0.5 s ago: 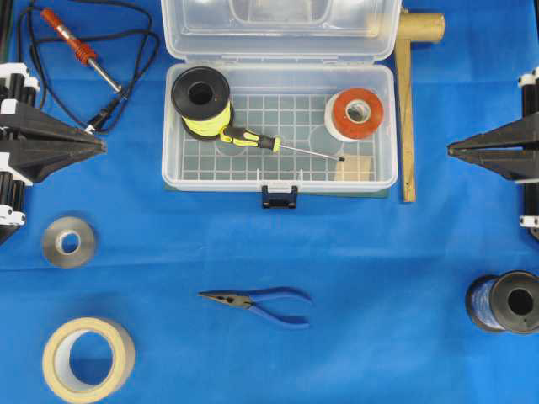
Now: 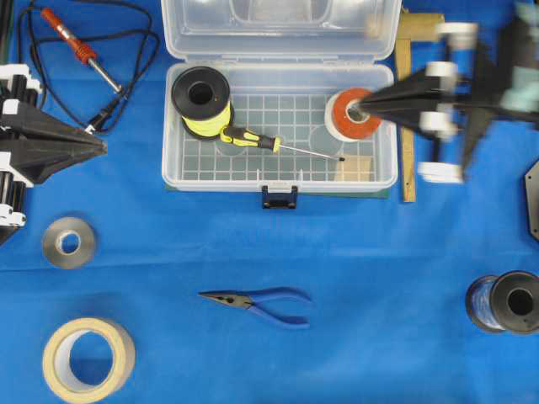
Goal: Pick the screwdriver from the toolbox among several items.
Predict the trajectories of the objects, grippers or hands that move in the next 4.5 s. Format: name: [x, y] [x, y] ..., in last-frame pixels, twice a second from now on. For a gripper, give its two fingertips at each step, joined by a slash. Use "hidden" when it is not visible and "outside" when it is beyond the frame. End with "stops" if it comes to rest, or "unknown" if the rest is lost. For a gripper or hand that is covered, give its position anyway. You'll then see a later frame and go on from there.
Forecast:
yellow and black screwdriver: [281, 145] [281, 145] [281, 145] [283, 177] [284, 216] [285, 254] [277, 271] stops
robot's right gripper: [361, 111]/[362, 104] [263, 130]/[276, 87] [254, 156]/[269, 119] [260, 146]/[266, 130] [275, 132]/[282, 113] [256, 262]/[259, 242] [249, 279]/[253, 260] [257, 284]/[268, 236] [356, 251]/[355, 193] [446, 235]/[439, 181]

